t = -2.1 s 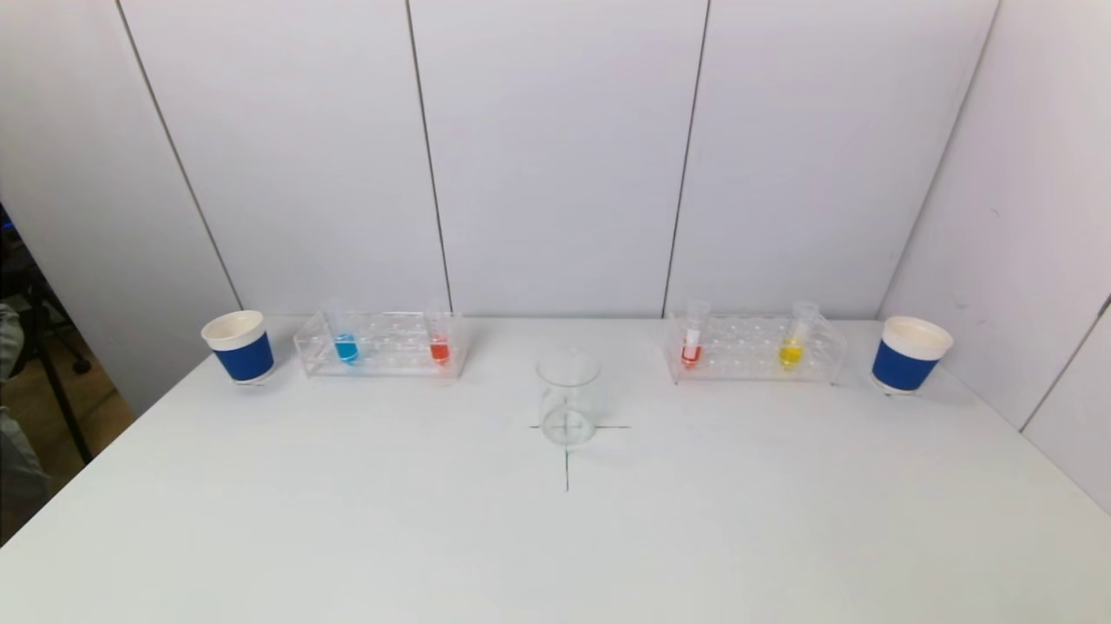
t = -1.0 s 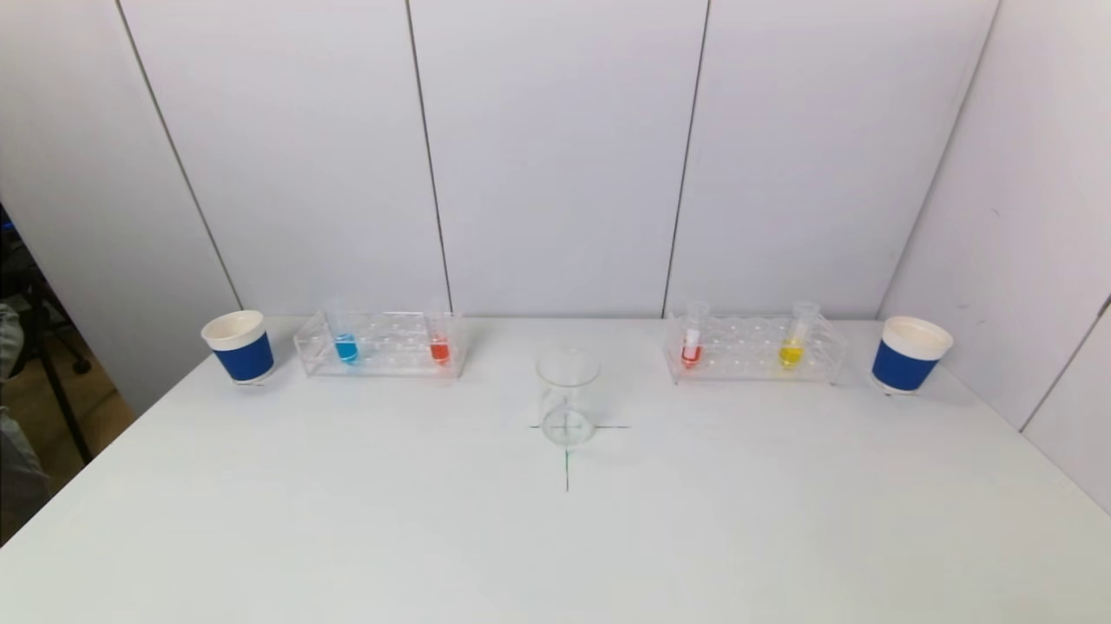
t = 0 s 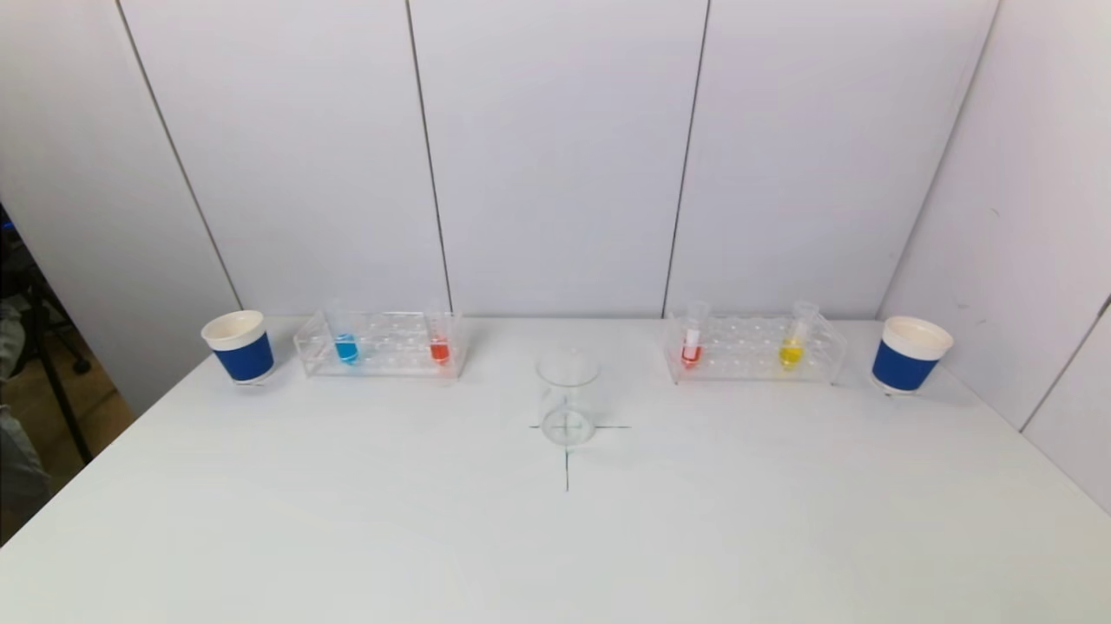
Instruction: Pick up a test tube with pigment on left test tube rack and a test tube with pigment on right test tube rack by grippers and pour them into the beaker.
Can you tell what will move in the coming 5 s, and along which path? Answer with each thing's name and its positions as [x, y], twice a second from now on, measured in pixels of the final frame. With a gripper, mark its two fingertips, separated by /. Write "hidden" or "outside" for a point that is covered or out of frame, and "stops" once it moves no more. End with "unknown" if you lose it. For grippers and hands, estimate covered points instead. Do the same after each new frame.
robot's left gripper: outside outside outside outside/[122, 297] [108, 271]/[222, 276] [187, 274]/[281, 277] [233, 290]/[314, 293] [267, 302]/[339, 304] [281, 309]/[349, 311] [291, 308]/[356, 309] [299, 300]/[363, 303]

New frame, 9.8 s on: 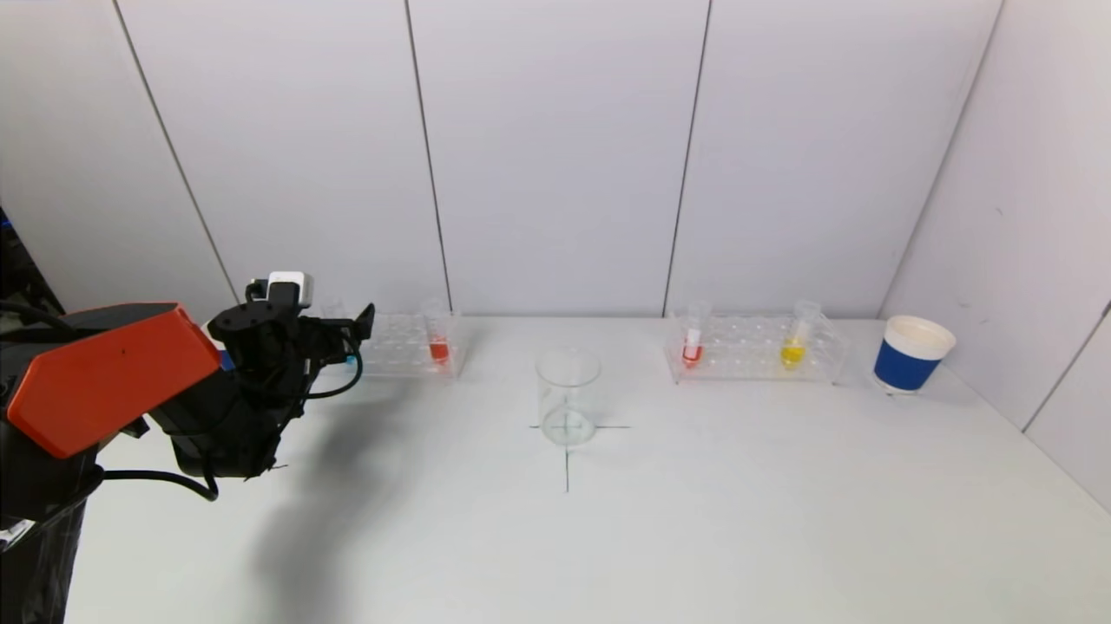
test tube with blue pigment: [342, 335] [342, 335] [340, 335] [340, 334] [340, 331] [334, 313] [329, 270] [337, 214] [394, 179] [475, 182] [519, 210]
robot's left gripper: [298, 302]/[363, 300] [303, 302]/[359, 300] [324, 302]/[339, 301] [324, 302]/[339, 301] [322, 297]/[337, 296] [315, 276]/[330, 275] [302, 226]/[319, 226] [314, 166]/[331, 166] [385, 125]/[402, 126] [479, 126]/[495, 129] [528, 164]/[540, 172]

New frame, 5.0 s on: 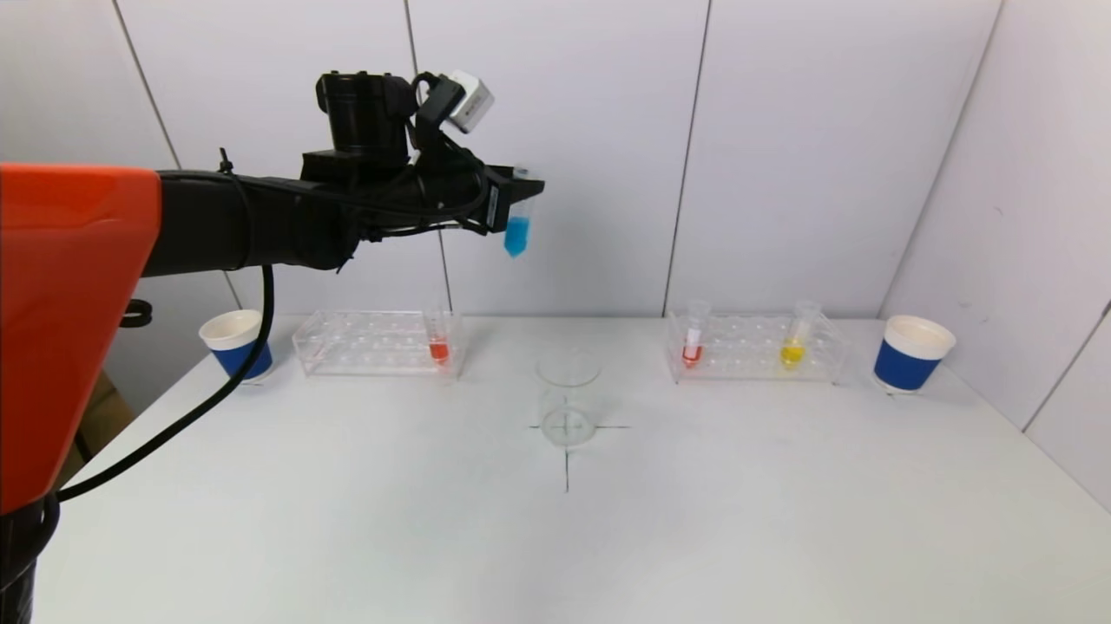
test tube with blue pigment: [519, 210] [526, 229] [517, 250] [516, 272] [520, 286] [527, 295] [537, 295] [542, 295] [541, 300] stops
robot's left gripper: [528, 164]/[540, 172] [535, 189]/[545, 201] [529, 218]/[538, 232] [532, 246]/[538, 263] [536, 269]/[541, 287] [546, 276]/[549, 294] [559, 270]/[562, 288] [564, 274]/[567, 292] [565, 295]/[567, 313] stops

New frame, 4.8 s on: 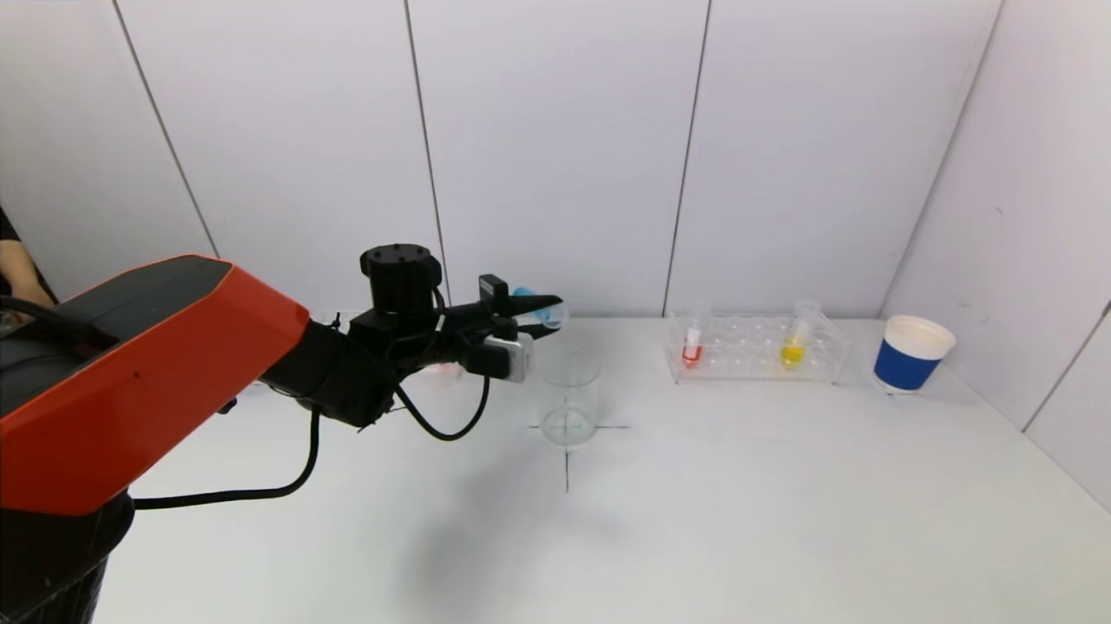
test tube with blue pigment: [540, 309] [540, 307] [540, 305] [541, 304] [544, 306] [545, 302] [543, 300] [542, 305] [525, 273] [507, 241] [497, 222]
robot's left gripper: [558, 295]/[558, 311] [559, 296]/[559, 312] [560, 293]/[559, 309] [560, 297]/[559, 313] [563, 298]/[561, 312] [563, 295]/[560, 309] [561, 295]/[558, 309] [564, 303]/[560, 316] [561, 290]/[557, 304] [536, 232]/[538, 249] [488, 153]/[499, 171]

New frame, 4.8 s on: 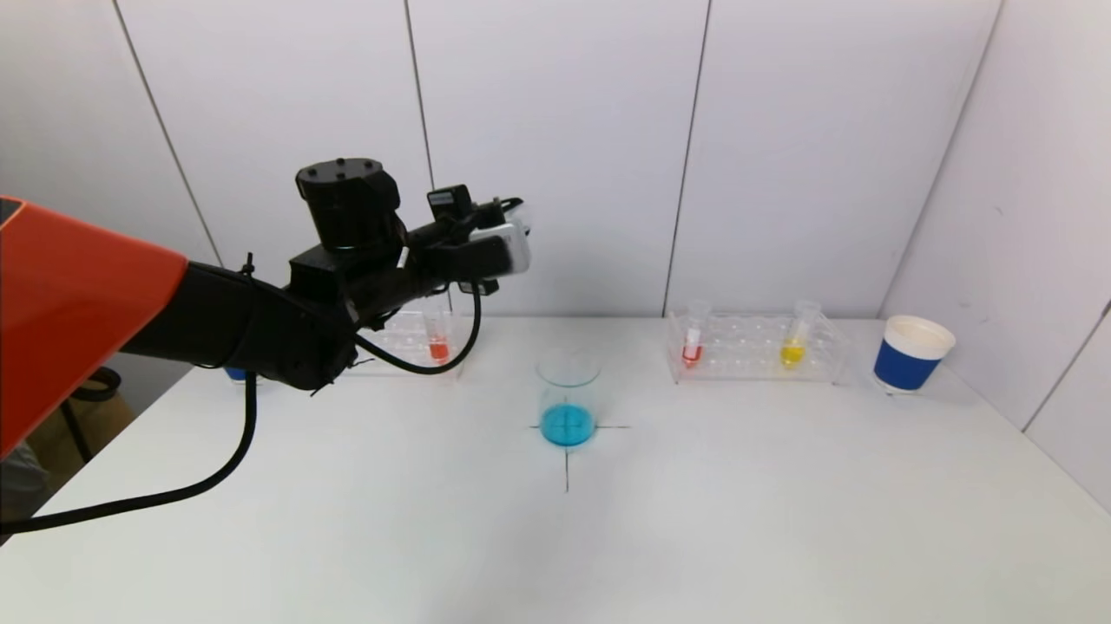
test tube with blue pigment: [497, 222] hidden hidden hidden hidden [164, 254] [196, 273] [218, 291] [225, 302] [232, 312] [234, 315]
robot's left gripper: [512, 189]/[519, 208] [439, 109]/[455, 125] [324, 75]/[347, 85] [188, 89]/[214, 94] [132, 162]/[156, 162] [136, 215]/[158, 212] [173, 233]/[192, 230] [197, 258]/[215, 255] [206, 272]/[223, 269] stops

